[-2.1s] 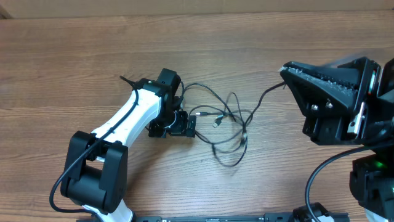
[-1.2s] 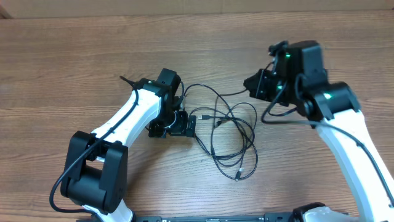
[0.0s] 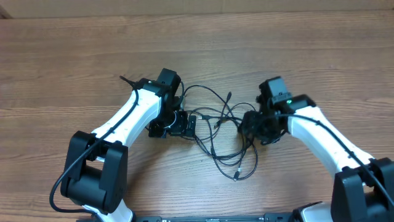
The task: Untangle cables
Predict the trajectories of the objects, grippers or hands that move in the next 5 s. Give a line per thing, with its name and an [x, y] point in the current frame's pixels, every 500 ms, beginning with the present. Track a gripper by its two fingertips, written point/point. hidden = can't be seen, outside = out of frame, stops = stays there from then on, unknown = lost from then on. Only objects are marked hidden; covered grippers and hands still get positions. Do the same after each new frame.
thin black USB cable: [229, 136] [229, 136] [229, 136] [229, 136] [229, 136] [230, 136] [223, 119] [216, 106] [223, 101] [230, 89] [234, 74]
black cable with silver plugs: [215, 126] [215, 126] [215, 126] [215, 126] [215, 126] [215, 126] [215, 126] [214, 122] [215, 121] [216, 118] [218, 115]
black cable with black plugs: [213, 127] [213, 127] [213, 127] [213, 127] [213, 127] [213, 127] [208, 122] [203, 114] [205, 112] [209, 109] [213, 107]
robot's right gripper: [238, 132]/[254, 136] [219, 135]/[219, 135] [225, 122]/[246, 123] [235, 132]/[252, 133] [229, 138]/[244, 138] [231, 140]/[242, 141] [215, 118]/[215, 118] [214, 78]/[214, 78] [241, 87]/[241, 87] [251, 30]/[251, 30] outside

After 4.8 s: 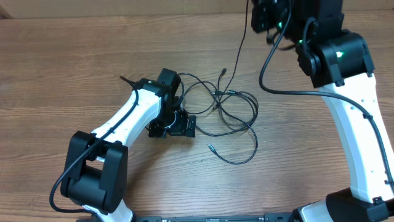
thin black USB cable: [233, 75] [236, 73] [250, 67] [254, 83] [251, 107] [246, 117] [245, 117] [246, 118] [246, 118] [248, 116] [249, 105]
black cable with silver plugs: [217, 116] [219, 113] [224, 110] [225, 109] [225, 109] [225, 109] [225, 109] [225, 109] [225, 109] [225, 108] [222, 105]
robot's right gripper: outside outside outside outside [265, 75]/[265, 75] [262, 106]/[263, 106] [260, 116]/[266, 117] [260, 116]/[269, 117] [264, 118]/[270, 119] [264, 120]/[264, 120] [262, 79]/[262, 79]

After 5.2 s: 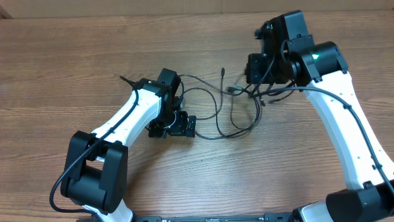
thin black USB cable: [250, 100] [220, 80] [244, 96] [256, 95] [265, 96] [276, 100] [278, 101] [277, 100] [276, 99] [269, 97] [263, 96]
black cable with silver plugs: [220, 104] [213, 102] [213, 110] stops
black cable with black plugs: [213, 109] [208, 111] [203, 117] stops
robot's right gripper: [247, 73]/[247, 73] [216, 56]/[216, 56] [243, 72]/[243, 72] [273, 70]/[273, 70] [285, 60]/[285, 60] [290, 74]/[293, 75] [287, 78]/[304, 84] [289, 88]/[316, 95] [288, 93]/[311, 102] [274, 94]/[292, 99] [278, 100]/[279, 100]

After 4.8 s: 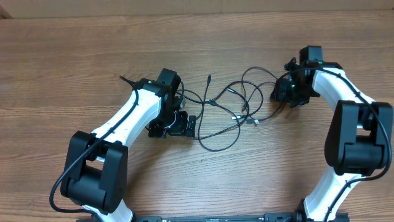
thin black USB cable: [264, 96] [261, 96] [268, 68] [277, 79] [290, 87] [291, 94] [277, 101] [244, 109] [211, 117] [203, 115] [200, 113]
black cable with silver plugs: [213, 109] [213, 109] [215, 102] stops
robot's left gripper: [166, 137]/[194, 136] [166, 137]/[194, 136] [166, 137]/[193, 136] [166, 137]/[194, 136] [166, 137]/[194, 136] [166, 137]/[193, 136] [166, 137]/[193, 136] [166, 136]/[194, 135] [143, 117]/[170, 110] [148, 112]/[174, 102] [170, 105]/[194, 99]
robot's right gripper: [272, 98]/[284, 100] [282, 93]/[282, 93] [278, 61]/[278, 61] [299, 62]/[299, 62] [321, 72]/[321, 72] [308, 100]/[308, 100] [272, 72]/[272, 72] [226, 106]/[226, 106] [202, 118]/[210, 117] [192, 122]/[216, 119] [227, 100]/[248, 104]

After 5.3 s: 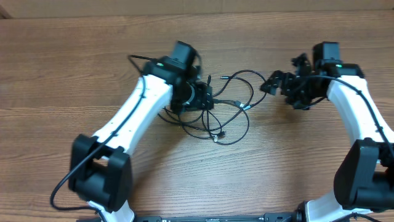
robot's left gripper: [193, 110]/[214, 108] [197, 118]/[197, 118] [177, 105]/[185, 106] [188, 106]/[205, 105] [179, 109]/[196, 106] [191, 99]/[203, 96] [202, 105]/[209, 105] [200, 105]/[200, 105] [186, 98]/[186, 98] [179, 106]/[181, 106] [177, 110]/[183, 111]
robot's right gripper: [265, 89]/[286, 100] [276, 88]/[298, 100] stops

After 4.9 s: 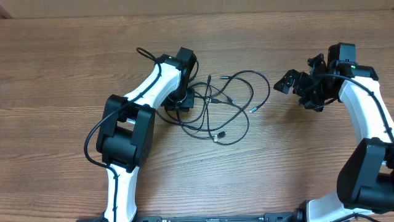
thin black USB cable: [201, 110] [205, 110] [199, 76] [148, 60] [100, 73] [82, 85] [78, 88] [75, 89] [72, 89] stops
robot's left gripper: [176, 110]/[184, 111] [184, 111]/[184, 111] [194, 69]/[195, 69] [131, 41]/[131, 41] [70, 51]/[70, 51] [60, 81]/[66, 78] [65, 88]/[89, 76] [98, 88]/[101, 86] [130, 91]/[135, 88] [154, 104]/[165, 102] [150, 112]/[164, 110]

